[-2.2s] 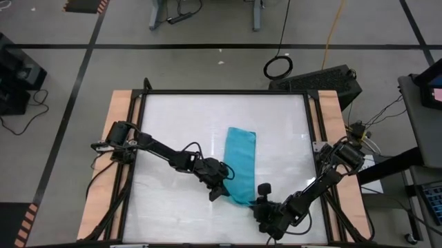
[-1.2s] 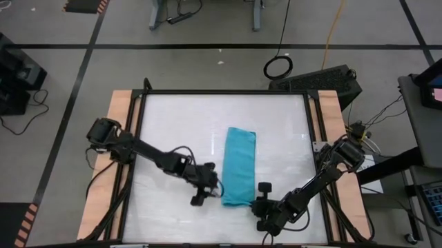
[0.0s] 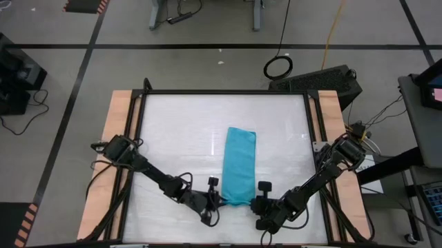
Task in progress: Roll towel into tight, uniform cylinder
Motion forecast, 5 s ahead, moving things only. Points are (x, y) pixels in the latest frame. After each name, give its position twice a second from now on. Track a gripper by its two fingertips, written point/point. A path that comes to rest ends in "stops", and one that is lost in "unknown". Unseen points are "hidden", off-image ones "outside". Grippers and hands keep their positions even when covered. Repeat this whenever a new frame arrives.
robot's left gripper: (228, 202)/(228, 205) (229, 200)/(229, 200) (228, 195)/(228, 195) (228, 195)/(228, 195) (229, 193)/(229, 193) (228, 193)/(228, 193) (228, 193)/(228, 193) (228, 193)/(228, 194) (228, 193)/(228, 194) (227, 194)/(227, 195) (226, 186)/(224, 194)
robot's right gripper: (249, 202)/(249, 202) (250, 206)/(250, 206) (254, 218)/(255, 212) (248, 217)/(248, 208) (240, 211)/(240, 204) (248, 203)/(249, 197) (255, 205)/(257, 199) (256, 212)/(257, 205) (249, 208)/(249, 198) (250, 207)/(250, 199) (252, 203)/(252, 202)

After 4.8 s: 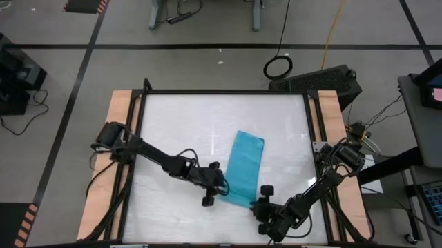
teal towel: (243, 169) (243, 169) (243, 169) (244, 170) (247, 178) stops
robot's left gripper: (227, 188)/(226, 193) (223, 198)/(219, 205) (227, 196)/(223, 202) (225, 196)/(224, 199) (225, 205)/(225, 205) (223, 203)/(223, 203) (221, 202)/(221, 202) (222, 200)/(222, 200) (222, 199)/(222, 200) (222, 200)/(222, 200) (225, 200)/(225, 203)
robot's right gripper: (252, 204)/(252, 200) (252, 203)/(252, 203) (251, 205)/(251, 205) (251, 208)/(251, 208) (253, 217)/(253, 217) (254, 214)/(254, 214) (256, 216)/(257, 213) (254, 225)/(253, 216) (245, 222)/(244, 214) (247, 214)/(246, 207) (249, 213)/(248, 205)

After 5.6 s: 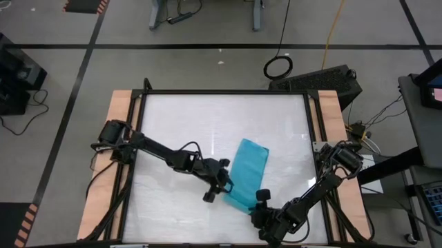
teal towel: (247, 176) (247, 176) (246, 176) (243, 176) (239, 175) (234, 175) stops
robot's left gripper: (234, 186)/(231, 193) (235, 173)/(232, 180) (230, 175)/(227, 182) (224, 177)/(222, 184) (217, 178)/(217, 185) (218, 192)/(216, 199) (224, 205)/(220, 213) (228, 203)/(221, 212) (226, 199)/(223, 204) (224, 201)/(224, 202) (221, 206)/(221, 206)
robot's right gripper: (251, 210)/(251, 208) (252, 209)/(251, 209) (251, 209)/(251, 209) (251, 209)/(251, 209) (250, 206)/(250, 205) (249, 205)/(249, 204) (248, 206)/(248, 206) (247, 206)/(247, 206) stops

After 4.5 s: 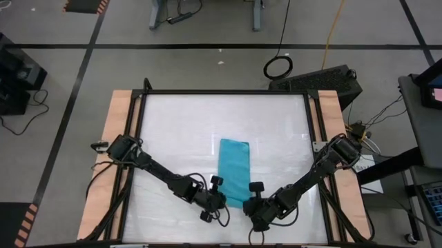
teal towel: (234, 174) (231, 175) (227, 178) (228, 178) (229, 178) (227, 179) (226, 179) (226, 180) (228, 187) stops
robot's left gripper: (224, 201)/(224, 202) (221, 206)/(221, 206) (220, 210)/(220, 210) (219, 209)/(219, 209) (218, 209)/(218, 209) (218, 209)/(218, 209) (218, 209)/(218, 210) (214, 210)/(213, 211) (213, 210)/(212, 213) (216, 214)/(211, 223) (218, 214)/(212, 226)
robot's right gripper: (247, 206)/(247, 206) (244, 205)/(244, 204) (242, 203)/(242, 197) (246, 202)/(246, 193) (252, 204)/(250, 196) (246, 208)/(244, 202) (243, 202)/(241, 197) (241, 201)/(241, 201) (247, 217)/(247, 217) (243, 212)/(243, 212) (242, 210)/(242, 210)

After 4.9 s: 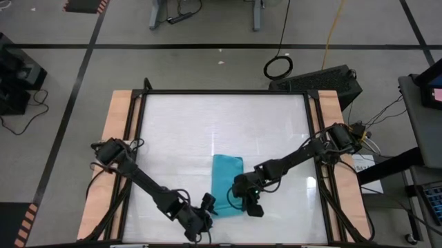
robot's left gripper: (218, 215)/(212, 227) (220, 209)/(216, 221) (220, 207)/(220, 208) (222, 210)/(222, 211) (223, 210)/(223, 211) (224, 211)/(224, 211) (222, 214)/(222, 215) (218, 214)/(218, 215) (211, 214)/(210, 221) (215, 207)/(211, 216) (218, 216)/(214, 223)
robot's right gripper: (242, 210)/(242, 210) (242, 211)/(242, 210) (245, 214)/(242, 208) (248, 209)/(244, 199) (247, 216)/(242, 204) (246, 210)/(245, 204) (247, 216)/(247, 215) stops

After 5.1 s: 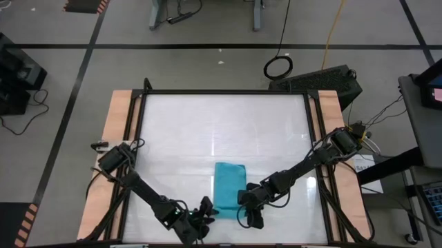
teal towel: (229, 191) (229, 191) (234, 190) (236, 190) (237, 190) (238, 186) (238, 184) (237, 185) stops
robot's left gripper: (219, 214)/(215, 221) (219, 210)/(216, 217) (218, 209)/(218, 210) (219, 215)/(219, 216) (222, 213)/(222, 213) (223, 207)/(223, 207) (224, 206)/(224, 206) (224, 208)/(224, 209) (224, 210)/(223, 212) (223, 205)/(219, 213) (221, 207)/(217, 214)
robot's right gripper: (245, 214)/(245, 214) (243, 213)/(243, 213) (247, 220)/(246, 215) (255, 215)/(253, 205) (256, 220)/(252, 211) (249, 219)/(247, 211) (251, 213)/(249, 205) (252, 207)/(250, 201) (251, 207)/(251, 207) (251, 210)/(251, 210) (246, 212)/(246, 212)

